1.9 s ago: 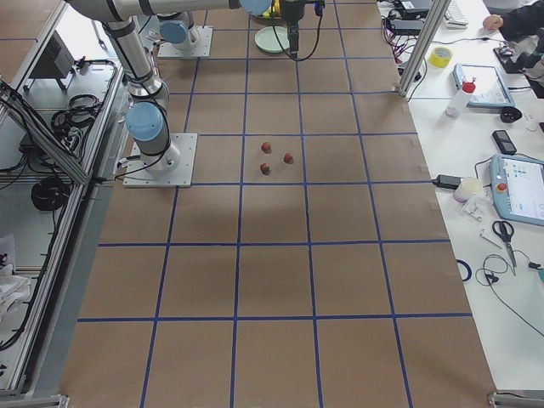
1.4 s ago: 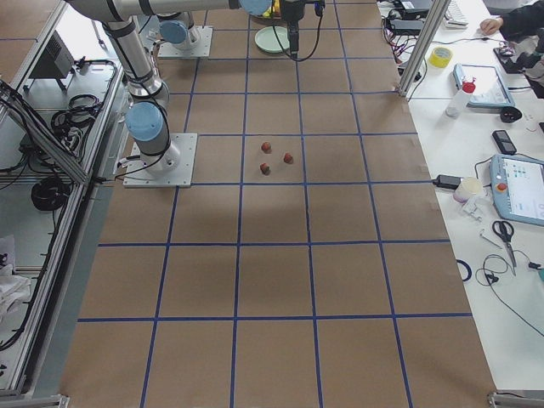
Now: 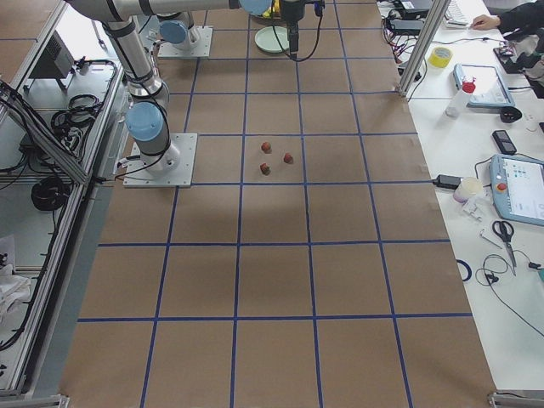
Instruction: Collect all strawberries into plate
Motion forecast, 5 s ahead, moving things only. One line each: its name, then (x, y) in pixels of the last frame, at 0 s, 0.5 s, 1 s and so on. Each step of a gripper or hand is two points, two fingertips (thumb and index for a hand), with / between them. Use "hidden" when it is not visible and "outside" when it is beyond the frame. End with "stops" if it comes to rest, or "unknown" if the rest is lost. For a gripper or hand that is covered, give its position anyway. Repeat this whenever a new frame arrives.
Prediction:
red strawberry: (288, 158) (288, 158) (288, 158) (288, 158) (288, 158) (288, 158) (289, 156) (295, 145) (296, 124) (293, 95) (290, 86)
human hand: (474, 20)/(470, 26) (476, 17)/(473, 24) (478, 14)/(476, 21) (478, 12)/(476, 19) (478, 11)/(475, 17) (477, 10)/(474, 16) stops
robot's right gripper: (292, 42)/(294, 59) (294, 51)/(294, 68) (301, 82)/(299, 99) (298, 125)/(296, 142) (293, 141)/(292, 156) (289, 149)/(289, 163) (288, 154)/(289, 163) (293, 151)/(293, 157) (297, 121)/(298, 126) (292, 94)/(292, 99) (289, 73)/(288, 78)

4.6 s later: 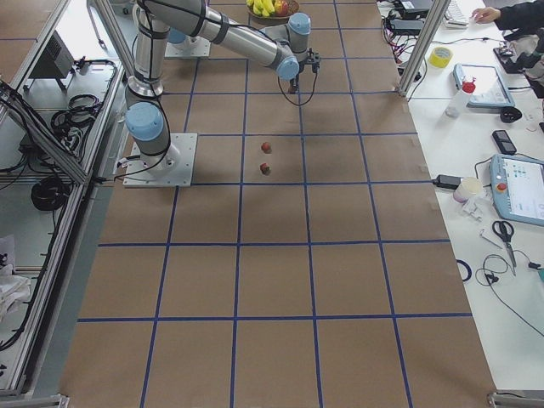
red strawberry: (292, 90) (290, 85) (287, 81) (285, 76) (285, 76) hidden hidden hidden hidden hidden (285, 76)
human hand: (476, 10)/(472, 17) (474, 9)/(470, 16) (472, 9)/(467, 14) (470, 8)/(465, 13) (470, 9)/(466, 15) (476, 9)/(472, 15) (484, 8)/(480, 14) (489, 8)/(486, 14) stops
robot's right gripper: (292, 90)/(292, 95) (288, 72)/(288, 77) (286, 72)/(285, 77) (286, 69)/(285, 79) (294, 73)/(293, 84) (298, 97)/(295, 109) (286, 121)/(286, 133) (276, 138)/(276, 149) (269, 141)/(269, 152) (266, 146)/(266, 153) (269, 140)/(269, 145)

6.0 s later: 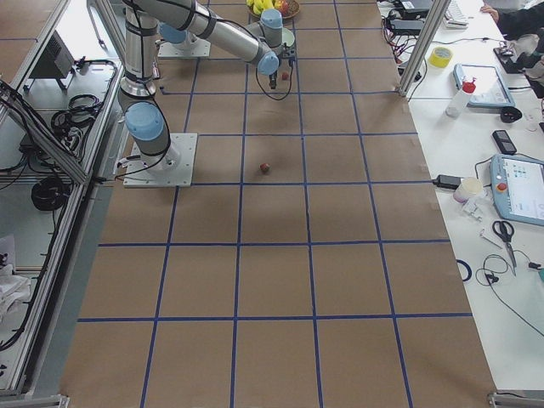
red strawberry: (265, 168) (265, 168) (265, 168) (265, 168) (265, 168) (265, 168) (265, 168) (265, 168) (265, 168) (265, 168) (267, 142)
human hand: (484, 7)/(480, 10) (486, 8)/(482, 12) (489, 11)/(485, 16) (494, 17)/(487, 24) (496, 20)/(487, 26) (496, 20)/(487, 25) (495, 19)/(486, 23) (491, 14)/(483, 18) (488, 9)/(480, 13) stops
robot's right gripper: (273, 84)/(273, 89) (269, 84)/(269, 89) (265, 81)/(266, 91) (271, 81)/(271, 95) (279, 101)/(279, 116) (280, 128)/(280, 143) (273, 151)/(270, 168) (263, 158)/(259, 174) (263, 162)/(259, 174) (263, 166)/(262, 172) (270, 144)/(270, 149)

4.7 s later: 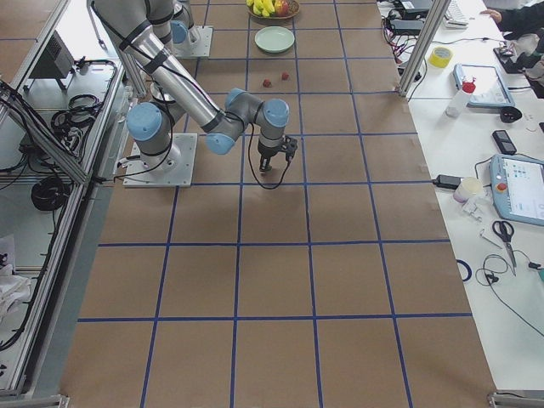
red strawberry: (265, 168) (269, 122) (270, 84) (268, 67) (267, 66) stops
human hand: (488, 11)/(480, 13) (490, 13)/(484, 14) (494, 16)/(489, 18) (498, 19)/(496, 24) (499, 21)/(493, 23) (499, 23)/(490, 23) (498, 21)/(491, 21) (494, 15)/(488, 18) (489, 11)/(484, 15) (481, 10)/(476, 15) (474, 10)/(469, 15)
robot's right gripper: (265, 163)/(264, 168) (271, 120)/(273, 125) (267, 79)/(268, 84) (265, 65)/(266, 69) (264, 65)/(264, 70) (264, 65)/(265, 69) (262, 65)/(263, 69) (261, 66)/(262, 71) (259, 65)/(262, 73) (259, 57)/(263, 71) (267, 52)/(271, 65)

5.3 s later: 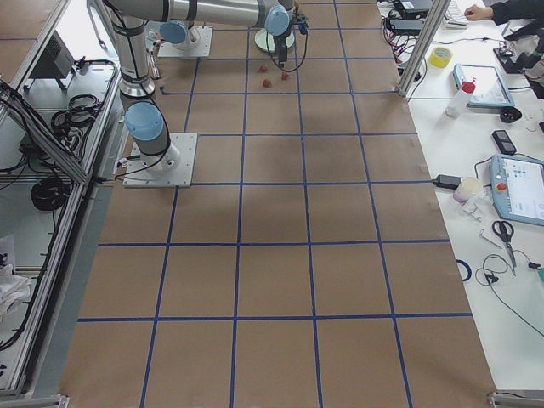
red strawberry: (264, 68) (264, 68) (264, 68) (264, 68) (264, 68) (264, 68) (264, 68) (264, 68) (264, 68) (267, 67) (282, 67)
robot's left gripper: outside outside outside/(282, 2) (276, 9)/(278, 19) (265, 31)/(266, 42) (261, 45)/(260, 56) (262, 53)/(262, 64) (262, 60)/(262, 70) (261, 66)/(261, 71) (264, 65)/(264, 67) (272, 48)/(272, 50)
robot's right gripper: (277, 54)/(280, 68) (290, 60)/(292, 74) (295, 43)/(298, 58) (289, 39)/(292, 54) (290, 38)/(293, 53) (293, 37)/(294, 53) stops

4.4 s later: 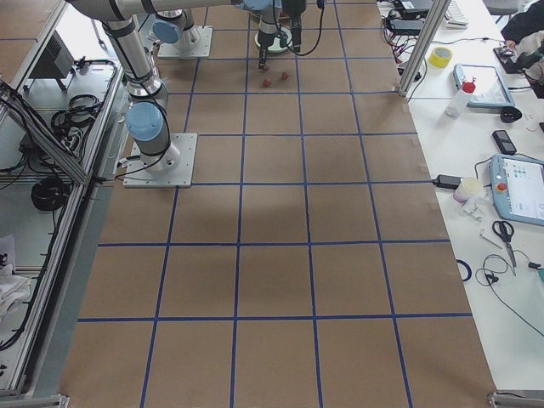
red strawberry: (265, 67) (280, 67) (295, 66) (310, 65) stops
robot's left gripper: (263, 66)/(263, 68) (271, 51)/(271, 53) (273, 34)/(273, 34) (273, 31)/(273, 31) (273, 31)/(273, 31) (274, 31)/(274, 31) (282, 30)/(284, 37) (292, 40)/(298, 47) (299, 54)/(308, 60) (304, 59)/(314, 65) (306, 64)/(315, 69)

